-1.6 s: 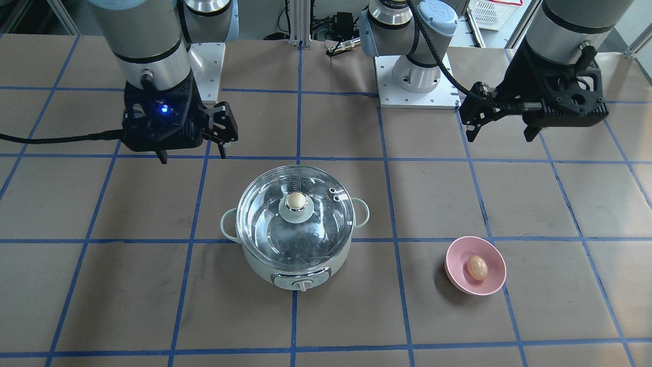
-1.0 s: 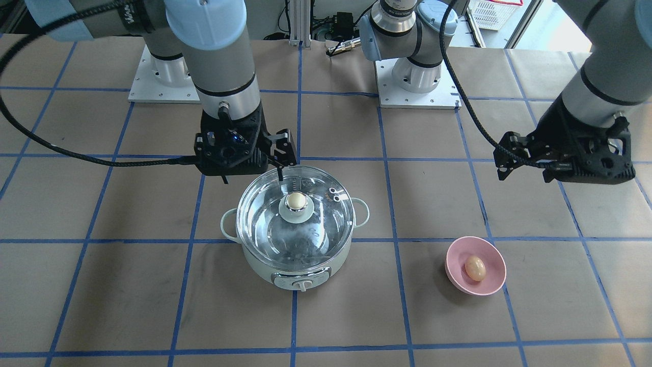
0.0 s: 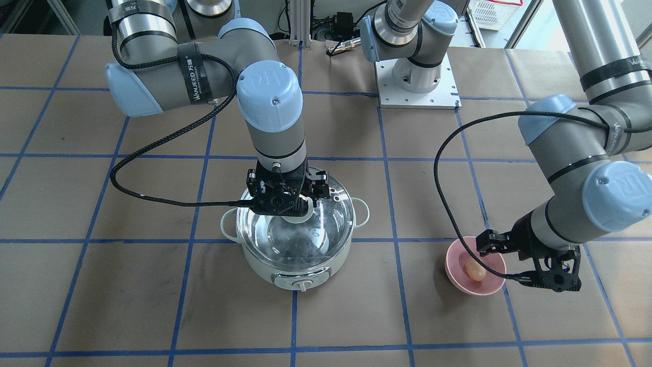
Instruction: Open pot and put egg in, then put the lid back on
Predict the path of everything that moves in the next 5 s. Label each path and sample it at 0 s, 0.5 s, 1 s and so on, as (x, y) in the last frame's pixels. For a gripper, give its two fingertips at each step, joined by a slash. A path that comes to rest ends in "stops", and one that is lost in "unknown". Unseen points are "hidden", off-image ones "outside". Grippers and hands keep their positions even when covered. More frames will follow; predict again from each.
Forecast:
glass pot lid with knob: (295, 215) (286, 218) (276, 221) (243, 222) (155, 219) (130, 217) stops
brown egg: (476, 268) (476, 268) (476, 268) (476, 268) (476, 268) (476, 270) (474, 270) (473, 264) (475, 248) (478, 231) (459, 220)
robot's left gripper: (519, 254)/(483, 251) (506, 266)/(473, 262) (497, 266)/(467, 262) (492, 263)/(463, 259) (489, 264)/(461, 260) (487, 266)/(459, 262) (482, 266)/(461, 263) (482, 264)/(465, 262) (485, 247)/(467, 245) (494, 224)/(474, 224) (456, 211)/(433, 211)
robot's right gripper: (313, 207)/(272, 205) (306, 209)/(280, 207) (305, 207)/(281, 206) (244, 210)/(217, 211) (147, 203)/(119, 208) (135, 202)/(107, 207) (136, 202)/(108, 207) (135, 203)/(107, 208) stops

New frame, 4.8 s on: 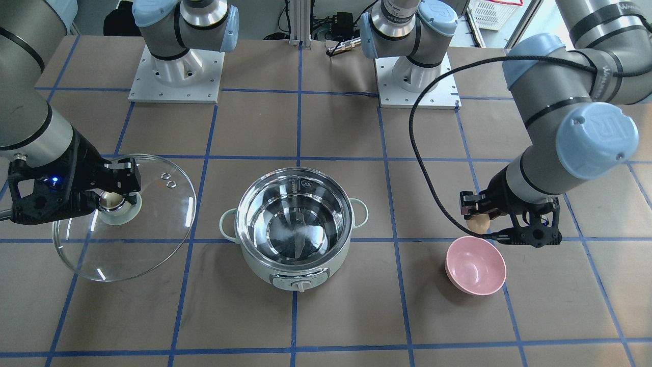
glass pot lid with knob: (125, 218) (124, 218) (123, 218) (122, 218) (121, 217) (119, 214) (117, 211) (166, 212) (226, 213) (279, 215) (290, 215)
brown egg: (479, 221) (426, 219) (373, 217) (322, 215) (307, 225) (310, 233) (317, 241) (319, 244) stops
robot's left gripper: (480, 214)/(458, 214) (413, 206)/(390, 205) (364, 201)/(342, 197) (333, 219)/(312, 214) (321, 226)/(301, 221) (326, 222)/(294, 218) (373, 218)/(328, 216) (483, 213)/(433, 217) (537, 185)/(485, 193) (542, 166)/(488, 174) (530, 164)/(479, 173)
robot's right gripper: (132, 202)/(103, 207) (129, 201)/(100, 206) (129, 201)/(101, 207) (130, 202)/(101, 207) (129, 202)/(101, 207) (128, 202)/(99, 207) (126, 198)/(97, 203) (154, 179)/(124, 181) (243, 178)/(215, 180) (291, 199)/(265, 200) (304, 204)/(279, 205)

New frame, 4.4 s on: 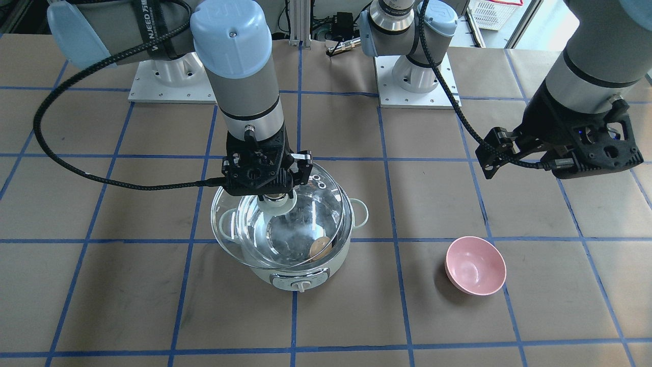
glass pot lid with knob: (278, 215) (288, 215) (294, 215) stops
robot's left gripper: (542, 166)/(489, 174) (530, 165)/(480, 174) (531, 157)/(480, 166) stops
robot's right gripper: (288, 198)/(262, 199) (303, 203)/(278, 204) (305, 207)/(281, 207) (304, 207)/(280, 208) (304, 206)/(280, 207) (305, 204)/(282, 204) (306, 204)/(283, 205) (306, 204)/(283, 205) (307, 204)/(281, 205) (311, 205)/(276, 206) (295, 213)/(262, 215)

